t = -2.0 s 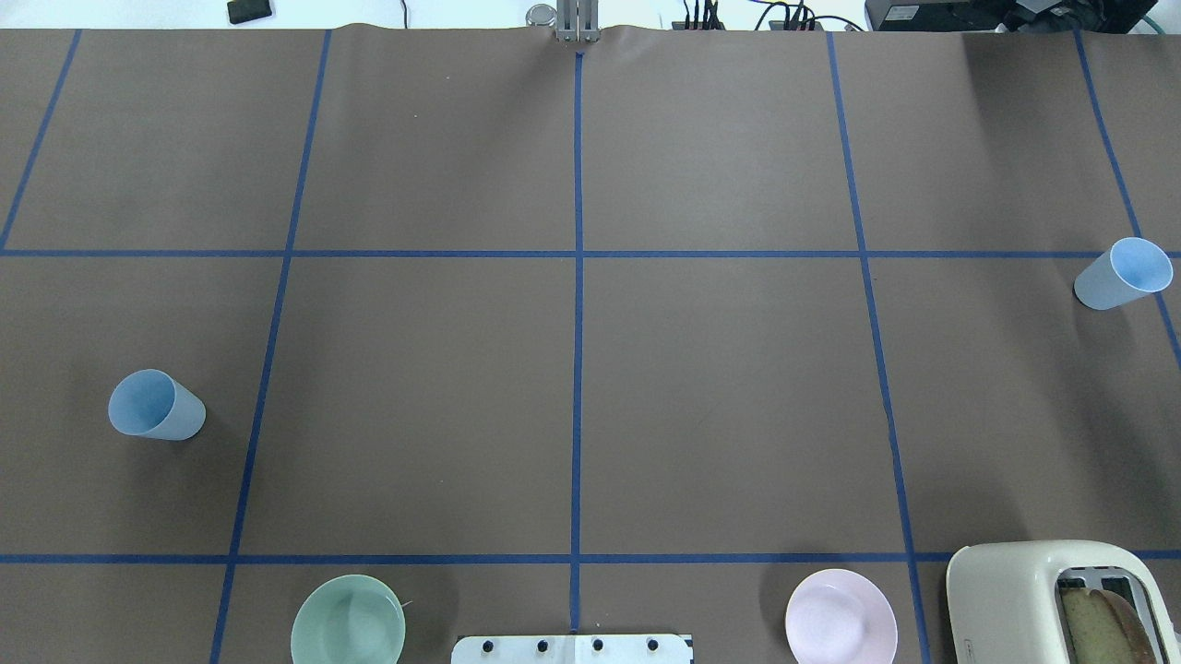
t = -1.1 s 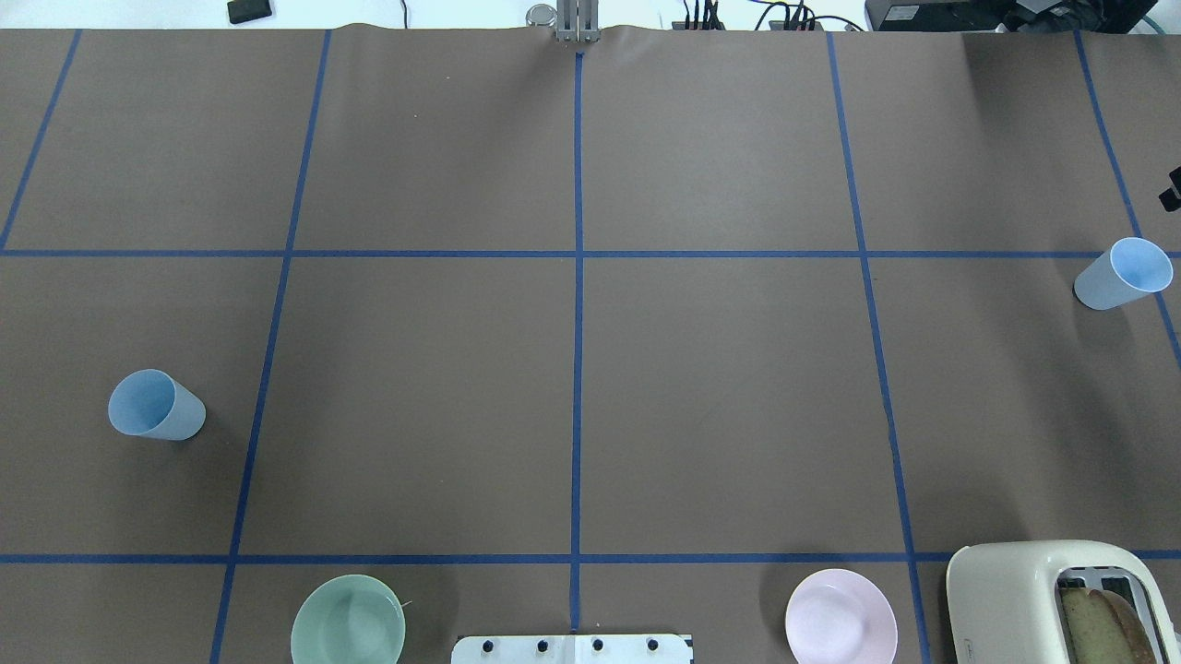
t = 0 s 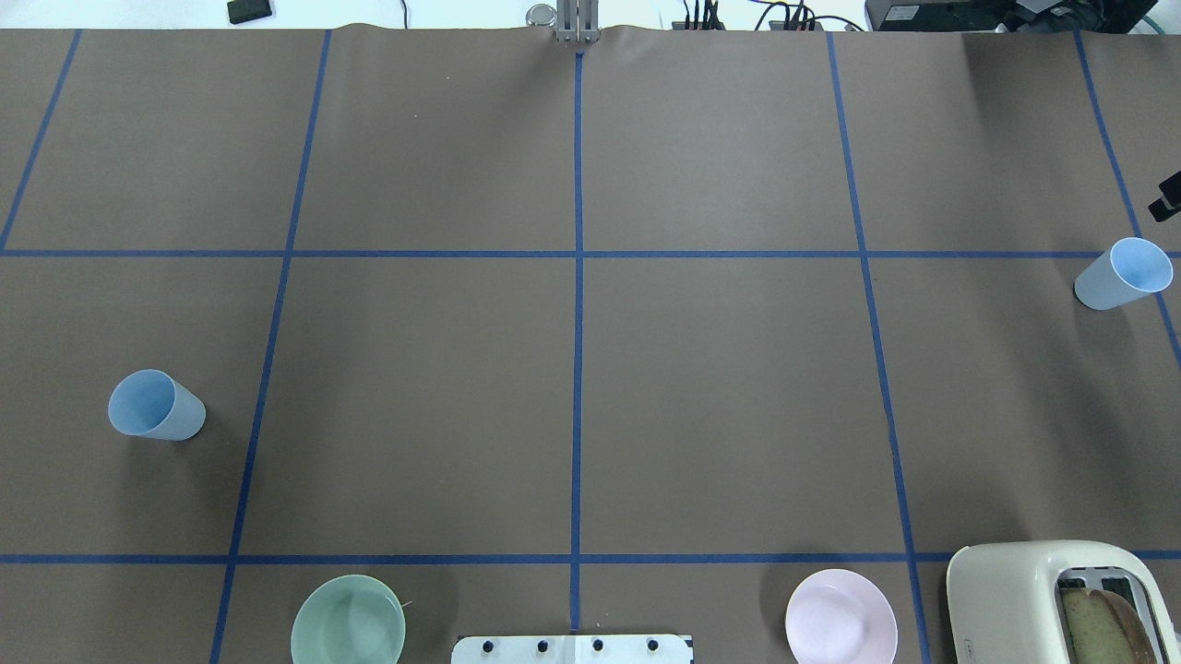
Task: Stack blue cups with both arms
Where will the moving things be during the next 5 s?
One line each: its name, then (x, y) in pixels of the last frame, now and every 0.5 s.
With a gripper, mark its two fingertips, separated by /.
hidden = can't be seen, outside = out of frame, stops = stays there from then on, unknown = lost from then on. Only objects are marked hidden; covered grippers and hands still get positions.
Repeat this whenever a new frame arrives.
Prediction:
light blue cup: (157, 406) (157, 406) (157, 406) (157, 406) (157, 406) (157, 406) (158, 405) (160, 405) (163, 403) (174, 393) (221, 362)
robot's left gripper: outside outside/(22, 311) outside/(45, 335) (2, 369)/(73, 366) (29, 392)/(98, 389) (48, 394)/(113, 391) (89, 401)/(140, 400) (117, 403)/(146, 402) (126, 401)/(139, 400) (133, 396)/(135, 396) (190, 363)/(192, 363)
robot's right gripper: (1159, 212)/outside (1155, 225)/outside (1145, 236)/outside (1139, 239)/outside stops

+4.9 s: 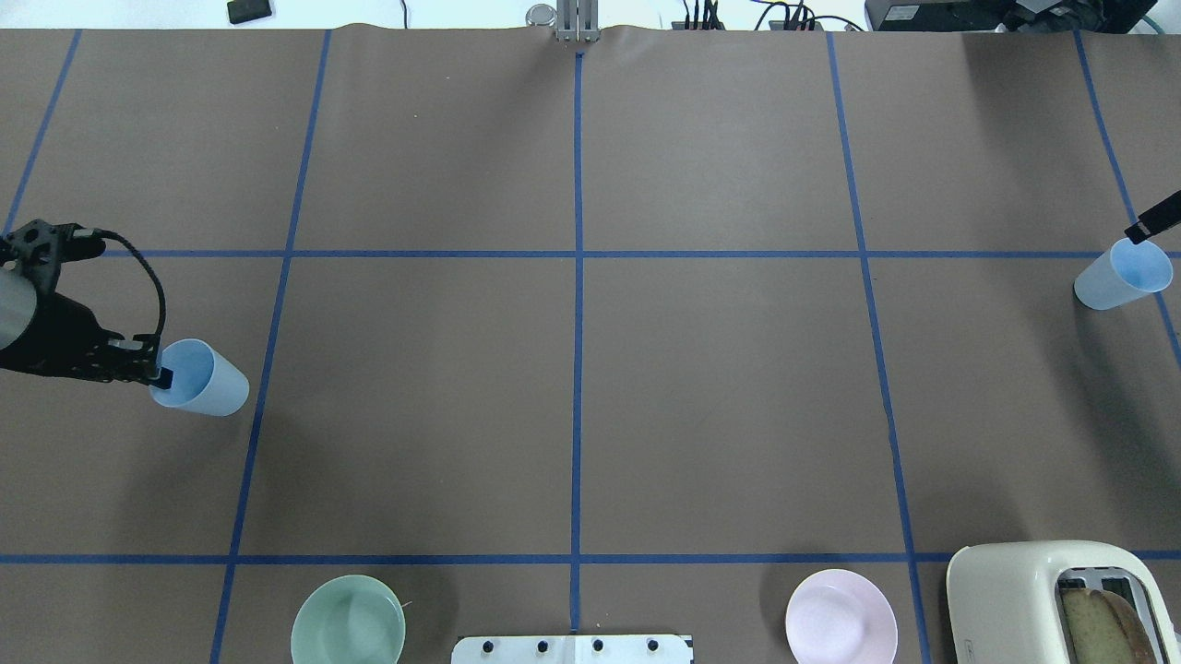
light blue cup: (199, 378) (296, 307) (393, 241) (479, 234) (534, 259) (564, 292) (585, 315) stops
robot's left gripper: (168, 378)/(170, 378) (273, 299)/(275, 299) (362, 241)/(364, 241) (443, 229)/(445, 228) (510, 259)/(512, 259) (547, 301)/(549, 301) (554, 308)/(556, 308) (531, 290)/(581, 290) (457, 260)/(526, 260) (353, 207)/(421, 208) (238, 182)/(304, 189)
robot's right gripper: (1135, 234)/outside (1134, 233)/outside (1134, 233)/outside (1134, 232)/outside (1134, 233)/outside (1134, 232)/outside (1134, 232)/outside (1134, 232)/outside (1140, 238)/outside (1155, 255)/outside (1155, 255)/outside

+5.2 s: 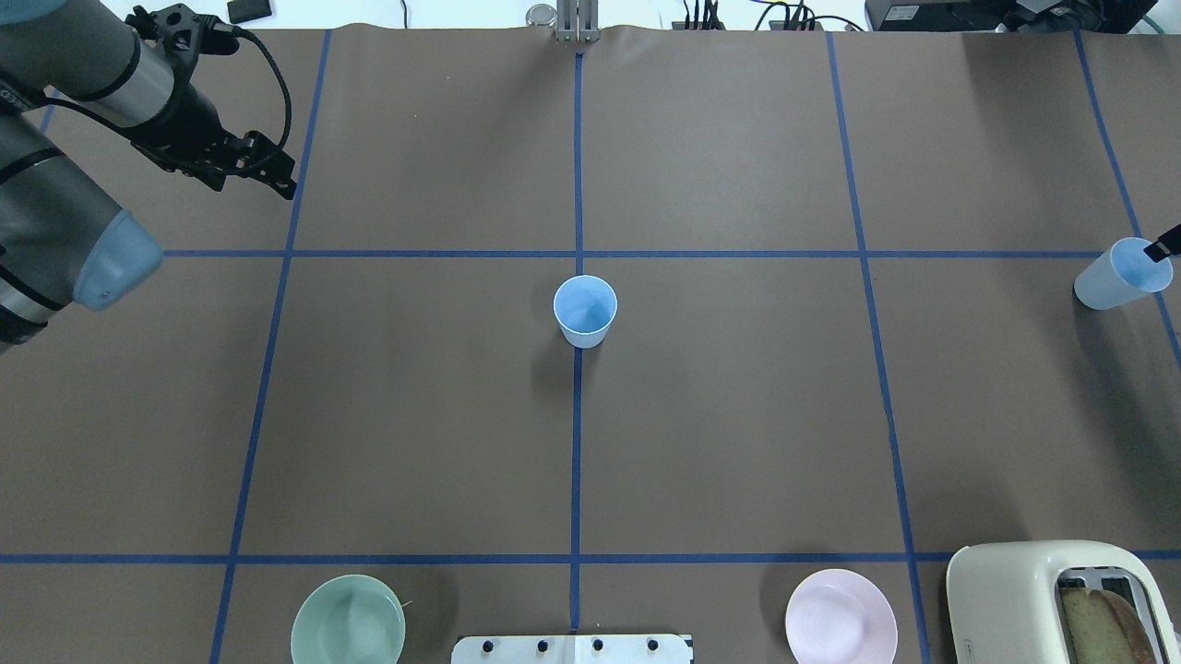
light blue cup: (1122, 275) (1122, 275) (1122, 275) (1122, 275) (1121, 275) (1112, 265) (1089, 236) (1056, 198) (942, 178) (827, 190) (712, 208)
robot's left gripper: (225, 184)/(291, 192) (216, 188)/(281, 197) (216, 189)/(281, 198) (215, 189)/(280, 198) (215, 190)/(280, 199) (215, 190)/(280, 199) (214, 190)/(279, 199) (213, 189)/(279, 198) (207, 193)/(273, 202) (204, 192)/(270, 200) (182, 183)/(248, 192)
robot's right gripper: (1155, 253)/outside (1153, 252)/outside (1151, 254)/outside (1140, 260)/(1171, 241) (1129, 263)/(1150, 249) (1134, 250)/(1135, 249) (1118, 224)/(1120, 224) (1079, 181)/(1081, 180) (972, 164)/(974, 164) (860, 165)/(861, 165) (746, 197)/(748, 197)

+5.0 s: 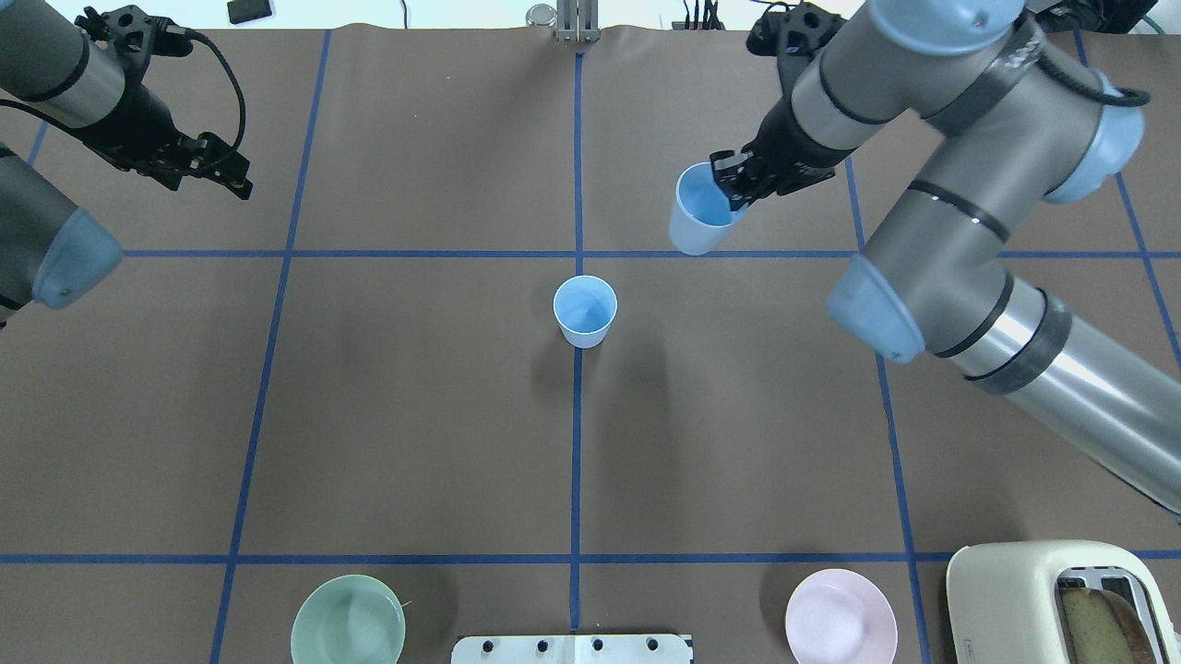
light blue cup: (707, 208) (663, 239) (618, 270) (587, 292) (587, 299) stops
robot's left gripper: (179, 183)/(246, 192) (139, 176)/(205, 188) (132, 178)/(198, 190) (132, 179)/(198, 191) (132, 180)/(198, 192) (128, 177)/(195, 188) (81, 159)/(149, 172) outside/(22, 155) outside outside outside
robot's right gripper: (739, 200)/(741, 200) (644, 254)/(646, 254) (618, 276)/(620, 276) (618, 283)/(620, 283) (618, 284)/(620, 284) (595, 274)/(642, 269) (677, 183)/(749, 179) (813, 131)/(886, 125) (897, 103)/(971, 94) (1081, 120)/(1155, 122) outside

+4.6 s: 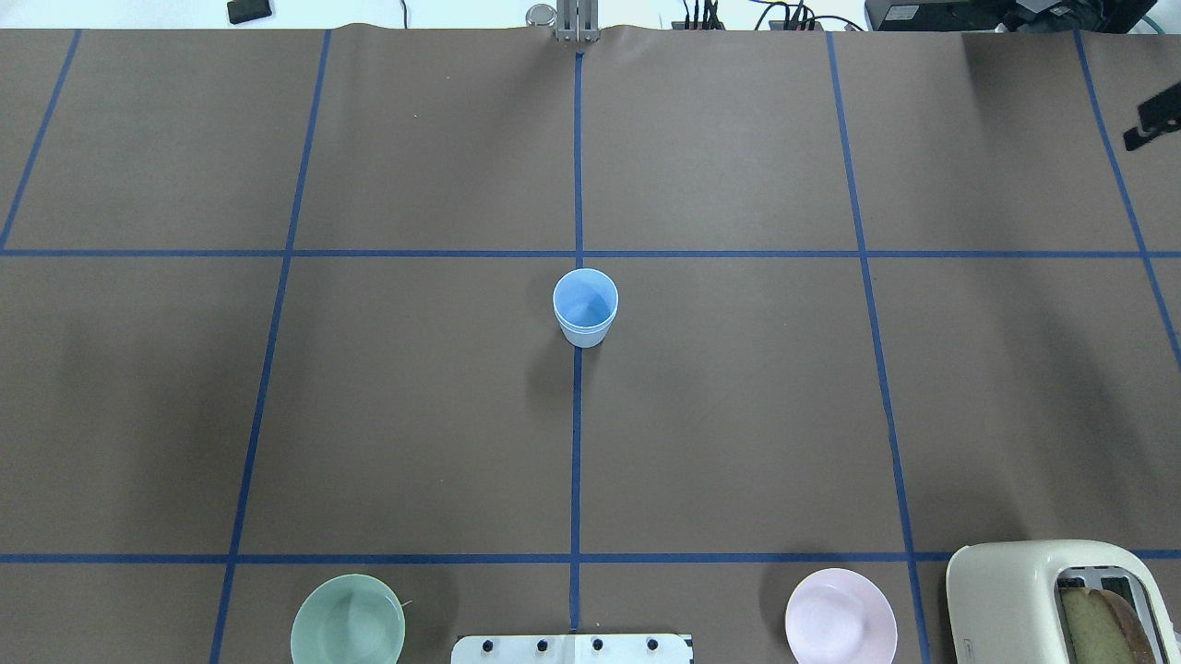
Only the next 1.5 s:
robot's right gripper: (1133, 143)/outside outside outside outside

